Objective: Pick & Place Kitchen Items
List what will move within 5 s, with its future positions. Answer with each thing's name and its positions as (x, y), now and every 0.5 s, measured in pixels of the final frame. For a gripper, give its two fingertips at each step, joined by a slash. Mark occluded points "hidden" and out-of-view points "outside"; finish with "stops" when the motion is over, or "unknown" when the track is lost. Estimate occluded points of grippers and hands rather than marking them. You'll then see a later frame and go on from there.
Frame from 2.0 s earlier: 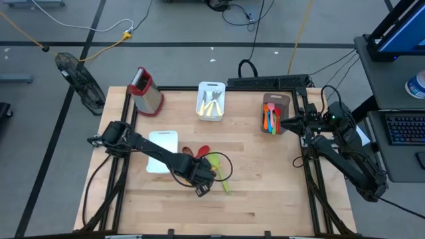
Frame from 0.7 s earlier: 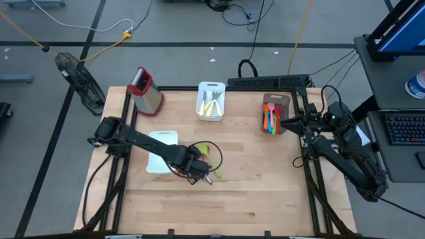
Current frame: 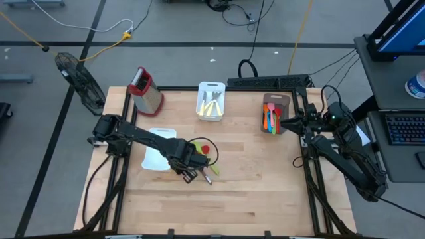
yellow spatula: (187, 163) (205, 155) (222, 147) (237, 140) (242, 139) (241, 140) (238, 142) (234, 147) (233, 151) stops
robot's left gripper: (176, 167)/(176, 167) (176, 163)/(176, 163) (221, 149)/(221, 149) (239, 145)/(239, 145) (244, 142)/(244, 142) (243, 139)/(243, 139) (240, 144)/(240, 144) (236, 149)/(236, 149) (235, 152)/(235, 152) stops
robot's right gripper: (281, 124)/(280, 123) (281, 124)/(280, 123) (285, 120)/(284, 118) (297, 121)/(295, 117) (284, 118)/(283, 114) (270, 122)/(268, 115) (254, 131)/(252, 122) (243, 139)/(241, 130) (233, 143)/(232, 136) (235, 143)/(235, 142) (236, 144)/(236, 143)

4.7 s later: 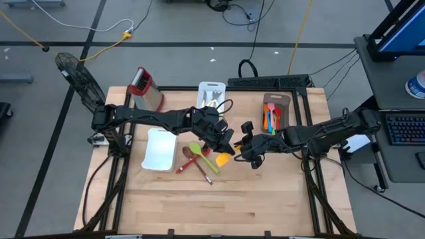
yellow spatula: (231, 153) (232, 151) (234, 149) (236, 149) (246, 142) (257, 129) (267, 119) (274, 116) stops
robot's left gripper: (234, 155)/(234, 155) (234, 153)/(235, 152) (235, 147)/(237, 147) (234, 139)/(239, 139) (229, 115)/(234, 116) (226, 107)/(231, 111) (226, 103)/(230, 110) (228, 106)/(231, 115) (224, 103)/(225, 112) (207, 105)/(208, 113) (206, 110)/(206, 119)
robot's right gripper: (235, 144)/(235, 143) (237, 144)/(237, 143) (239, 144)/(239, 143) (241, 145)/(241, 145) (251, 142)/(251, 142) (261, 138)/(261, 138) (263, 128)/(264, 128) (270, 127)/(270, 127) (271, 123)/(271, 123) stops

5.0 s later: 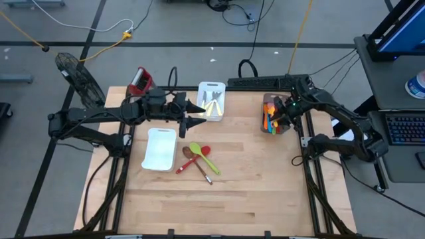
robot's left gripper: (206, 110)/(206, 119) (206, 114)/(206, 123) (207, 119)/(207, 128) (208, 122)/(208, 131) (200, 123)/(201, 131) (182, 119)/(183, 128) (170, 125)/(169, 133) (161, 126)/(160, 135) (161, 130)/(159, 139) stops
robot's right gripper: (269, 121)/(271, 124) (274, 122)/(276, 124) (271, 112)/(271, 114) (267, 117)/(266, 116) (251, 142)/(250, 141) (231, 153)/(231, 153) (216, 151)/(216, 151) (209, 156)/(209, 156) (206, 159)/(206, 159) (205, 162)/(207, 157) (207, 161)/(209, 155)

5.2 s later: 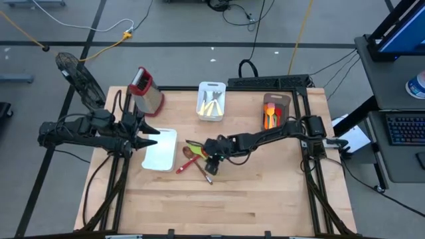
green spoon: (205, 158) (205, 158) (206, 158) (208, 157) (206, 156) (194, 150) (181, 135) (181, 130) (182, 127) stops
robot's left gripper: (161, 133)/(158, 142) (161, 133)/(158, 142) (161, 135)/(158, 144) (161, 135)/(158, 143) (161, 135)/(158, 143) (161, 135)/(158, 143) (164, 134)/(162, 140) (181, 133)/(180, 138) (182, 124)/(182, 129) (189, 122)/(190, 126) (189, 121)/(190, 121)
robot's right gripper: (206, 161)/(209, 155) (208, 164)/(211, 158) (210, 164)/(213, 160) (213, 163)/(214, 162) (210, 162)/(211, 160) (193, 159)/(194, 158) (182, 142)/(183, 141) (180, 134)/(181, 133) (182, 132)/(182, 131) stops

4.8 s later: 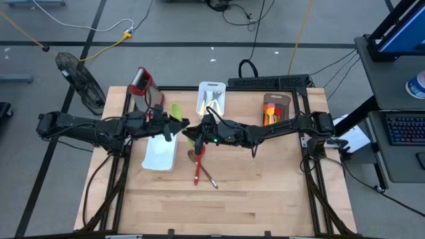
green spoon: (183, 127) (183, 127) (176, 125) (165, 135) (154, 154) (157, 159) (161, 156) (163, 157) (165, 158) stops
robot's left gripper: (189, 119)/(190, 122) (190, 122)/(190, 122) (183, 120)/(183, 121) (171, 131)/(171, 131) (159, 153)/(159, 153) (161, 157)/(161, 157) (164, 155)/(164, 155) (160, 157)/(161, 157) (159, 155)/(163, 155) (159, 149)/(165, 148) (163, 134)/(166, 134)
robot's right gripper: (183, 131)/(184, 130) (183, 132)/(184, 130) (184, 146)/(187, 139) (187, 152)/(189, 146) (189, 157)/(189, 152) (191, 162)/(190, 157) (192, 165)/(191, 160) (192, 166)/(191, 161) (191, 165)/(190, 160) (193, 166)/(193, 161) (194, 169)/(193, 164)

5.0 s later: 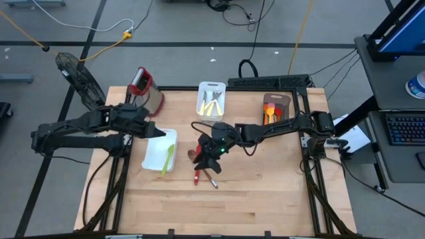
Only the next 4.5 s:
robot's left gripper: (163, 134)/(166, 134) (161, 133)/(162, 136) (156, 139)/(154, 144) (150, 145)/(148, 150) stops
robot's right gripper: (194, 169)/(193, 164) (195, 173)/(197, 167) (195, 163)/(199, 159) (195, 158)/(200, 154) (190, 153)/(194, 149) (194, 148)/(200, 144) (196, 162)/(202, 160) (194, 160)/(200, 158) (192, 161)/(198, 159) (198, 162)/(203, 160)

